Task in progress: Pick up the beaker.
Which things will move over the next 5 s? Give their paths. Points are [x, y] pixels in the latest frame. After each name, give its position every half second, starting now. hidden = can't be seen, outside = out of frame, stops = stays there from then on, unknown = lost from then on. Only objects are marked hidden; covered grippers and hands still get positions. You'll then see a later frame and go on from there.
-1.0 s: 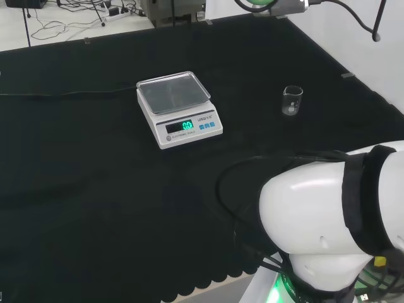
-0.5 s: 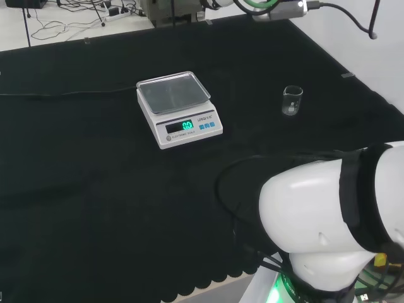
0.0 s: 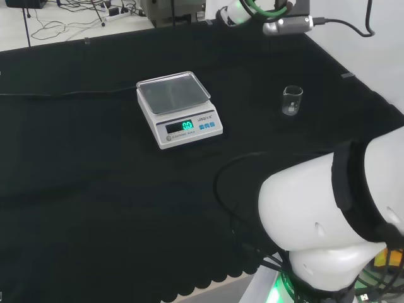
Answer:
robot's hand: [230, 5] [244, 21] [251, 36] [265, 45] [277, 41] [283, 55] [283, 69] [281, 77] [282, 82] [282, 88] [283, 93]

